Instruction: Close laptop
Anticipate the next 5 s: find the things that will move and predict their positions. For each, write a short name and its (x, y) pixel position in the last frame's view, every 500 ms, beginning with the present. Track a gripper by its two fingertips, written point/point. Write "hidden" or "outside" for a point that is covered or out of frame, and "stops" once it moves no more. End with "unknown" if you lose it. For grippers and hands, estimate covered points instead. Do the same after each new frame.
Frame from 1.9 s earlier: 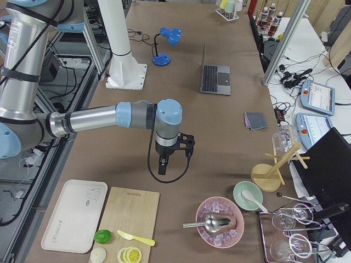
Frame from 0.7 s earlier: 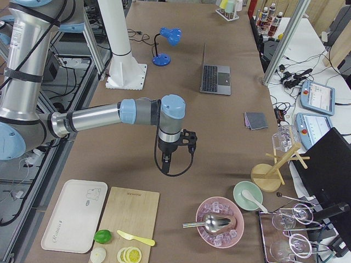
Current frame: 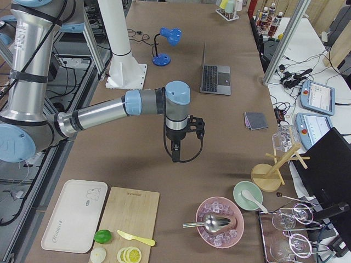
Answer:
robot's left gripper: outside outside outside outside outside outside/(211, 2) (214, 10)/(211, 11) (213, 17)/(211, 18) (212, 24)/(211, 26) (205, 29)/(204, 33) (201, 34)/(200, 39)
robot's right gripper: (174, 146)/(174, 162) (181, 131)/(184, 148) (185, 129)/(188, 144) (187, 127)/(190, 143) (187, 119)/(191, 135) (192, 106)/(193, 122) (198, 90)/(198, 104) (200, 77)/(197, 89) (197, 70)/(194, 81) (196, 65)/(192, 75) (196, 62)/(191, 71)

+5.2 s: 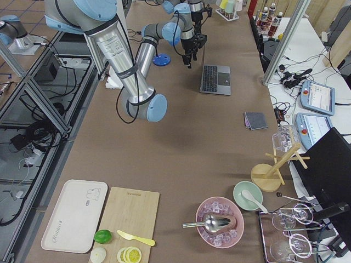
robot's left gripper: (201, 35)/(199, 40) (199, 39)/(197, 44) (198, 43)/(198, 45) (199, 46)/(199, 46) (200, 47)/(200, 47) (206, 47)/(206, 47) (214, 49)/(214, 49) (218, 52)/(218, 52) (221, 54)/(221, 54) (224, 56)/(224, 56) (228, 59)/(228, 59)
robot's right gripper: (195, 61)/(190, 69) (196, 60)/(192, 66) (194, 63)/(194, 63) (196, 64)/(196, 64) (200, 66)/(200, 66) (205, 68)/(205, 68) (209, 70)/(209, 70) (216, 73)/(216, 73) (226, 75)/(226, 75) (229, 76)/(229, 76) (230, 78)/(230, 78)

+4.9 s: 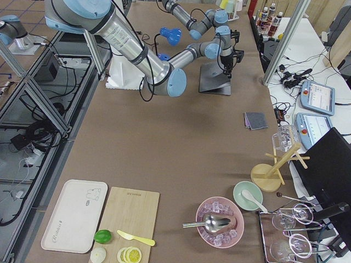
robot's left gripper: (228, 58)/(228, 58) (229, 61)/(229, 61) (229, 63)/(229, 63) (228, 65)/(228, 65) (229, 65)/(229, 65) (230, 59)/(230, 59) (226, 39)/(225, 44) (218, 14)/(215, 20) outside/(210, 0) outside outside
robot's right gripper: (230, 78)/(230, 78) (231, 81)/(231, 81) (232, 86)/(232, 86) (231, 86)/(231, 86) (233, 83)/(233, 83) (233, 77)/(233, 77) (227, 75)/(225, 82) (216, 86)/(216, 98) (201, 119)/(202, 134) (177, 157)/(179, 176) (159, 172)/(159, 192)

